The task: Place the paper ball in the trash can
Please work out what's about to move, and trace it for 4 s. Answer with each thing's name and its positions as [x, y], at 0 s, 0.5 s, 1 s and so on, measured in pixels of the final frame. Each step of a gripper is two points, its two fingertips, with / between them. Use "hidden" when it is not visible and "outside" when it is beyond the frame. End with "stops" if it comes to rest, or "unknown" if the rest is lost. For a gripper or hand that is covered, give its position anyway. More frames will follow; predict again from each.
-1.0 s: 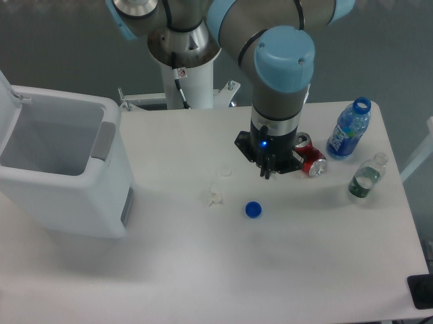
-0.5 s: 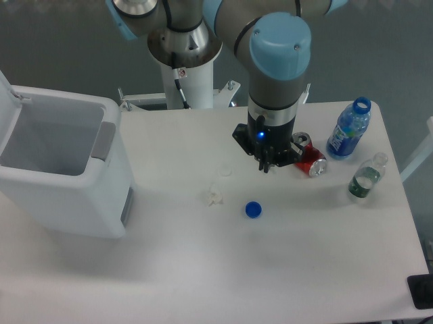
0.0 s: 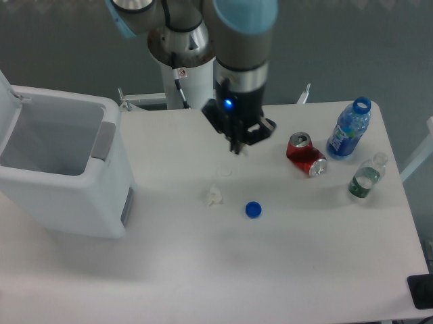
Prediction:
small white paper ball: [241, 151] [180, 134] [129, 130] [86, 136] [43, 142] hidden hidden hidden hidden
gripper: [237, 148]/[237, 148] [176, 123]/[176, 123] [108, 124]/[108, 124] [57, 135]/[57, 135] [50, 143]/[33, 129] [65, 144]/[25, 115] [142, 153]/[98, 129] [248, 154]/[202, 139] [293, 168]/[254, 149]

